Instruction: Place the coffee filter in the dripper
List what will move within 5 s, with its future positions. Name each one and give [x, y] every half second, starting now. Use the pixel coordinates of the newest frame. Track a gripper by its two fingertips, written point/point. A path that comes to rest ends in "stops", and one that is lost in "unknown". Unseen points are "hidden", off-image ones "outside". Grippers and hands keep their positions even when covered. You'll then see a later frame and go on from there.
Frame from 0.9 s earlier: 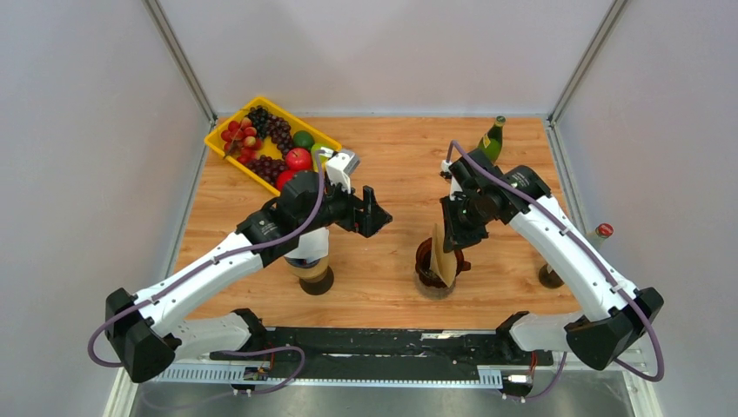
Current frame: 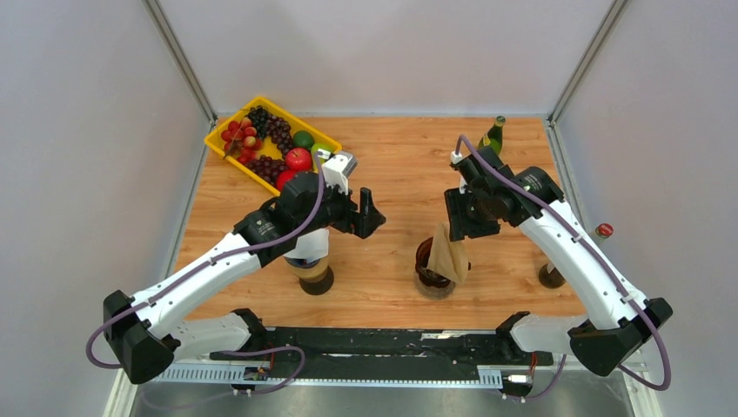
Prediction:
robot's left gripper: [357, 205]/[384, 218] [349, 206]/[378, 218] [346, 206]/[376, 217] [343, 205]/[373, 215] stops
robot's right gripper: [453, 237]/[470, 234] [453, 235]/[460, 234] [446, 250]/[451, 248] [439, 253]/[447, 251] [435, 255]/[443, 253] [436, 257]/[447, 253] [431, 259]/[446, 255] [433, 253]/[443, 251] [440, 251]/[444, 250] [442, 259]/[446, 258] [434, 262]/[448, 259]

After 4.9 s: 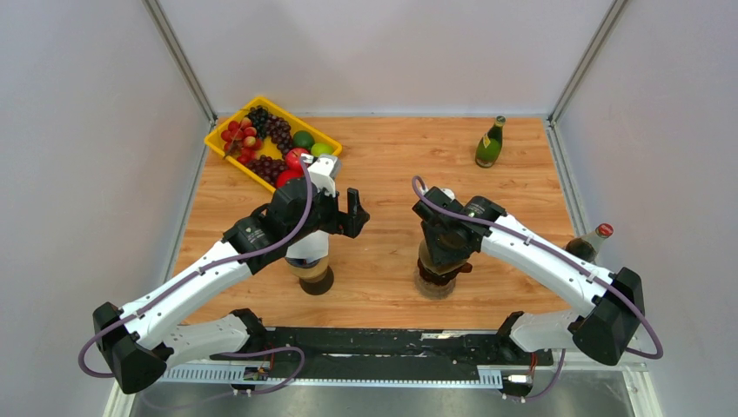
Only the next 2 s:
robot's left gripper: [337, 205]/[368, 214] [337, 205]/[368, 214] [337, 205]/[368, 214] [336, 203]/[367, 212] [284, 170]/[316, 162]
robot's right gripper: [437, 262]/[449, 259] [430, 265]/[447, 260] [432, 261]/[447, 258] [431, 236]/[455, 232] [479, 159]/[515, 173]

